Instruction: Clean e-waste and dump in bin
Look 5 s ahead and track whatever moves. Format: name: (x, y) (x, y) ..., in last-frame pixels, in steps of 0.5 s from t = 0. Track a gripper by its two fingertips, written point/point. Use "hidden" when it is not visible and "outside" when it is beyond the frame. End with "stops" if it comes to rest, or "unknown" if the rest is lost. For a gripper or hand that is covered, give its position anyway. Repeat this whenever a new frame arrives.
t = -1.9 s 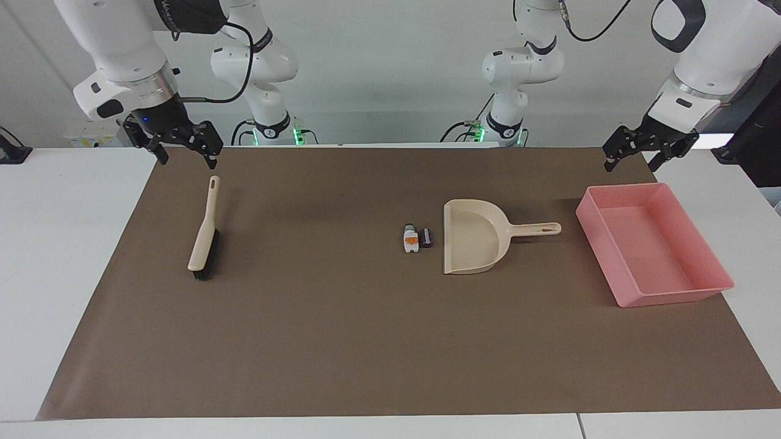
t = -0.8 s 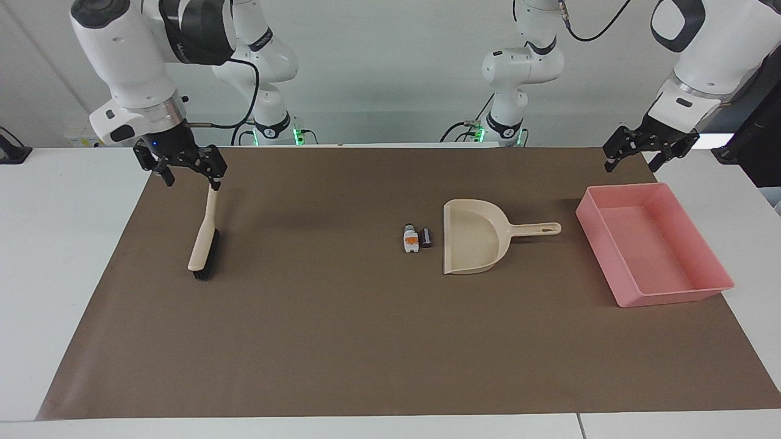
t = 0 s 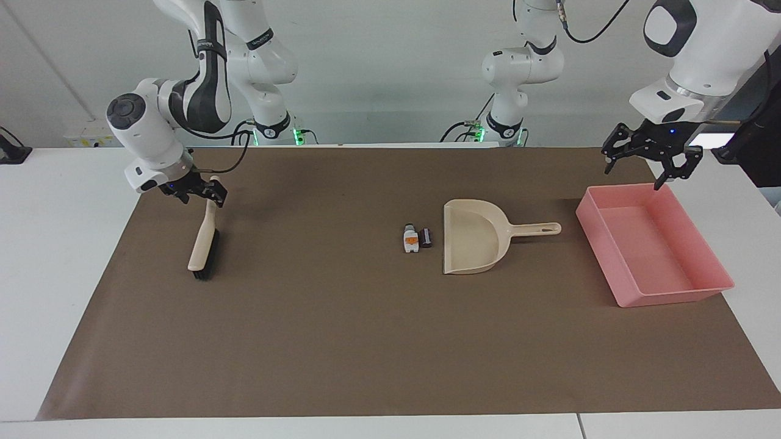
beige hand brush: (205, 235) (205, 235) (205, 235) (205, 235) (204, 235) (212, 232) (252, 223) (308, 213) (358, 208) (393, 219) (428, 214)
white and orange electronic switch: (411, 239) (411, 239) (411, 239) (411, 239) (411, 239) (411, 239) (411, 239) (411, 239) (411, 239) (413, 239) (441, 235)
black capacitor: (426, 238) (426, 238) (426, 238) (426, 238) (426, 238) (426, 238) (426, 238) (426, 238) (426, 238) (427, 237) (451, 232)
robot's left gripper: (611, 171)/(656, 185) (594, 173)/(625, 199) (548, 198)/(564, 225) (530, 214)/(541, 241) (524, 218)/(534, 244) (522, 219)/(531, 244) (525, 229)/(528, 238) (538, 230)/(541, 240) (528, 225)/(529, 235) stops
robot's right gripper: (188, 201)/(220, 205) (194, 203)/(225, 205) (197, 203)/(225, 205) (203, 204)/(224, 205) (210, 205)/(219, 206) (211, 201)/(220, 202) (246, 186)/(256, 186) (302, 182)/(311, 182) (348, 177)/(357, 176) (384, 188)/(392, 188) (417, 184)/(425, 184)

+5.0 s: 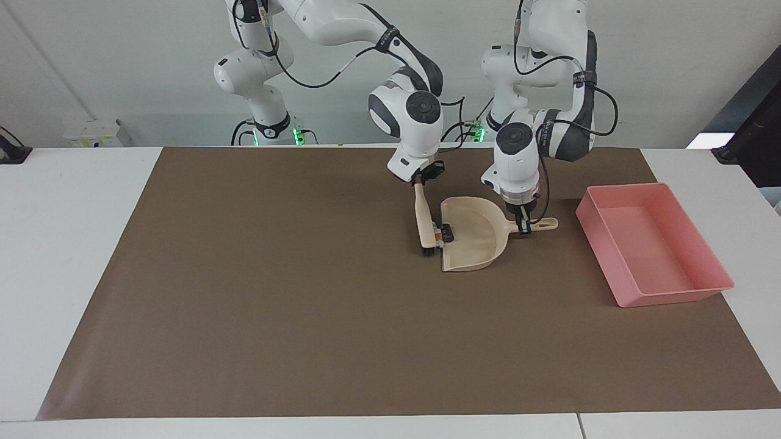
beige hand brush: (423, 215) (455, 208) (407, 204) (347, 205) (253, 222) (215, 234) (204, 238) stops
beige dustpan: (481, 232) (482, 232) (492, 235) (506, 236) (540, 227) (587, 215) (636, 210) (678, 215) (706, 212) (719, 209) (704, 206)
white and orange electronic switch: (437, 235) (477, 232) (487, 236) (501, 237) (537, 229) (584, 216) (632, 212) (672, 216) (636, 237) (617, 244) (613, 243)
black capacitor: (447, 233) (491, 227) (501, 229) (516, 229) (551, 219) (595, 207) (644, 202) (683, 206) (649, 238) (629, 252) (625, 252)
robot's left gripper: (522, 224)/(524, 234) (522, 223)/(524, 233) (528, 226)/(530, 236) (546, 227)/(549, 237) (581, 214)/(585, 224) (629, 201)/(635, 211) (685, 193)/(693, 203) (734, 194)/(741, 204) (771, 184)/(779, 195) (777, 177)/outside (777, 167)/outside
robot's right gripper: (413, 185)/(421, 184) (459, 177)/(467, 175) (440, 168)/(449, 166) (342, 165)/(353, 165) (248, 184)/(259, 184) (214, 204)/(224, 204) (208, 206)/(217, 206) (202, 207)/(211, 206) (201, 207)/(210, 207) (192, 211)/(224, 209) (181, 209)/(222, 206)

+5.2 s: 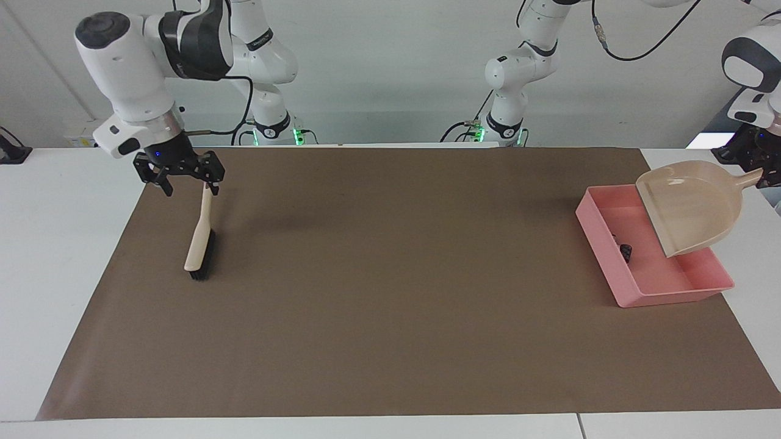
beige dustpan: (696, 205) (635, 209) (562, 221) (503, 237) (492, 235) stops
robot's left gripper: (758, 171)/(766, 183) (699, 184)/(705, 195) (589, 204)/(592, 215) (540, 223)/(542, 233) (532, 227)/(534, 237) (530, 225)/(533, 237) (543, 199)/(563, 223) (555, 198)/(591, 202) (580, 189)/(616, 187) (607, 167)/(648, 164) (606, 166)/(646, 163)
robot's right gripper: (170, 192)/(214, 191) (150, 152)/(195, 156) (158, 159)/(202, 163) stops

